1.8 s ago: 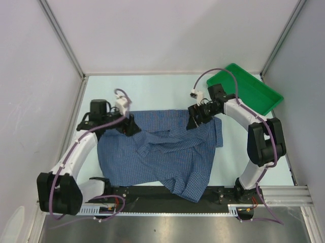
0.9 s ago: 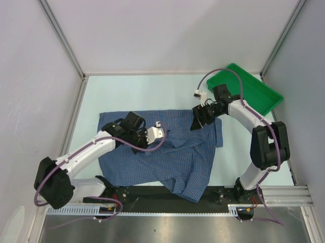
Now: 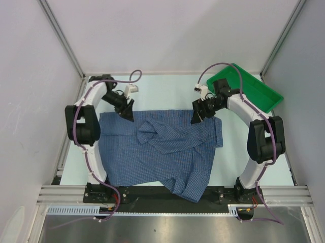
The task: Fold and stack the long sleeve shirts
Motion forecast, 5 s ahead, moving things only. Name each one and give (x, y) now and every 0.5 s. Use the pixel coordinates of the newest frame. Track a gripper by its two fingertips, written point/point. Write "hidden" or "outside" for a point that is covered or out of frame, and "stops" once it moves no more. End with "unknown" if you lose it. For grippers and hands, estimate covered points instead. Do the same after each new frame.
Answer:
robot's left gripper: (130, 116)/(134, 121) (133, 123)/(139, 127) (146, 124)/(151, 127) (134, 125)/(134, 125) (126, 131)/(126, 131) (112, 127)/(120, 127) (105, 107)/(111, 113) (111, 114)/(113, 118) (111, 115)/(112, 118) (112, 116)/(113, 117) (110, 107)/(110, 107)
robot's right gripper: (191, 123)/(199, 118) (191, 127)/(198, 123) (192, 131)/(199, 128) (193, 128)/(201, 125) (194, 127)/(201, 124) (194, 110)/(201, 105) (195, 117)/(200, 110) (196, 116)/(200, 110) (201, 104)/(206, 97) (204, 112)/(205, 109) (204, 105)/(204, 105)

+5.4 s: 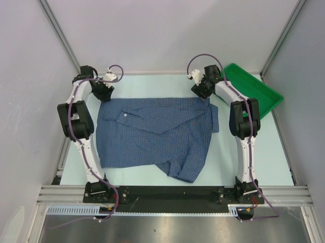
blue checked long sleeve shirt: (157, 134) (157, 134) (157, 134) (157, 134) (158, 133) (159, 132) (164, 130) (166, 129) (167, 129) (165, 128) (162, 128)
robot's left gripper: (106, 96)/(110, 100) (113, 125)/(117, 135) (125, 153)/(127, 163) (117, 149)/(122, 157) (109, 160)/(112, 170) (111, 155)/(111, 155) (118, 127)/(118, 127) (121, 107)/(121, 107) (122, 111)/(122, 111) (121, 119)/(121, 119) (114, 165)/(115, 166)
robot's right gripper: (200, 98)/(206, 91) (194, 139)/(197, 125) (182, 182)/(179, 172) (166, 180)/(165, 172) (167, 171)/(167, 171) (166, 168)/(166, 166) (162, 169)/(162, 161) (152, 163)/(154, 153) (144, 157)/(147, 151) (155, 159)/(155, 159) (189, 152)/(189, 152)

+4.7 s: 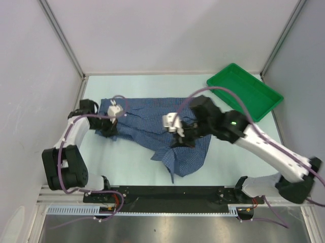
blue checked long sleeve shirt: (164, 127) (161, 129) (158, 132) (156, 133) (156, 133) (155, 133) (155, 132) (155, 131) (154, 131) stops
robot's left gripper: (119, 133)/(119, 133) (113, 162)/(114, 172) (141, 130)/(142, 152) (163, 139)/(159, 161) (157, 144)/(161, 164) (161, 139)/(169, 154) (167, 141)/(167, 141) (157, 106)/(157, 106) (141, 110)/(141, 110) (139, 108)/(139, 108) (145, 117)/(145, 117)
robot's right gripper: (170, 147)/(170, 147) (196, 154)/(196, 154) (179, 153)/(179, 153) (172, 146)/(172, 146) (173, 139)/(173, 139) (172, 137)/(172, 137) (177, 133)/(182, 120) (204, 128)/(209, 122) (196, 155)/(198, 147) (196, 148)/(196, 148) (207, 146)/(207, 146)

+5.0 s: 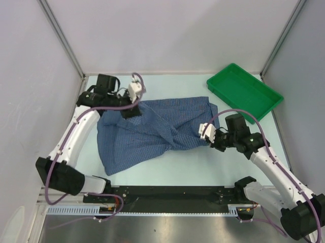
blue checked long sleeve shirt: (152, 129) (155, 132) (157, 135) (158, 135) (158, 135) (157, 135) (157, 134) (158, 133) (162, 127) (162, 120) (161, 118)
robot's left gripper: (142, 114)/(142, 114) (168, 178)/(168, 178) (191, 142)/(191, 143) (189, 142)/(189, 142) (175, 146)/(172, 154) (114, 162)/(116, 173) (107, 166)/(107, 177) (107, 170)/(107, 170) (104, 149)/(104, 149) (104, 135)/(104, 135) (104, 137)/(104, 137)
robot's right gripper: (207, 144)/(207, 144) (212, 168)/(212, 160) (219, 141)/(227, 124) (199, 145)/(203, 127) (188, 149)/(188, 149) (202, 133)/(202, 133) (206, 126)/(206, 126) (211, 116)/(211, 116) (210, 98)/(210, 98) (192, 69)/(192, 69) (178, 69)/(178, 69)

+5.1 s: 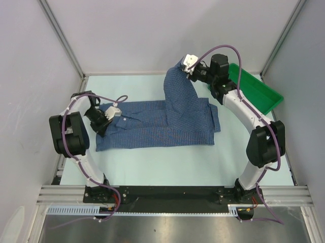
robot's left gripper: (104, 136)/(104, 136) (95, 121)/(101, 126) (98, 147)/(104, 149) (99, 147)/(99, 147) (90, 133)/(97, 137) (100, 130)/(104, 133) (100, 127)/(100, 127) (98, 123)/(101, 125) (88, 144)/(95, 147) (95, 149)/(95, 149) (88, 140)/(91, 145)

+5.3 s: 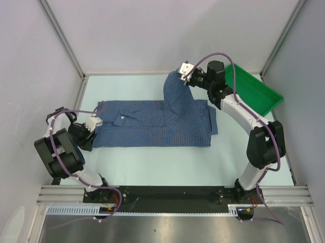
blue checked long sleeve shirt: (158, 119) (156, 120) (154, 123) (155, 121) (154, 123) stops
robot's left gripper: (87, 145)/(92, 150) (102, 99)/(114, 112) (107, 99)/(119, 107) (107, 105)/(120, 113) (99, 107)/(114, 112) (99, 116)/(112, 119) (117, 125)/(126, 126) (122, 125)/(128, 125) (125, 123)/(128, 123) (122, 118)/(122, 118) (118, 124)/(118, 124)
robot's right gripper: (179, 73)/(179, 73) (170, 82)/(170, 82) (149, 118)/(149, 118) (176, 77)/(176, 77) (159, 95)/(159, 95) (138, 129)/(144, 116) (182, 111)/(186, 107) (191, 127)/(192, 127) (194, 127)/(194, 127) (194, 128)/(195, 128) (186, 121)/(187, 120)

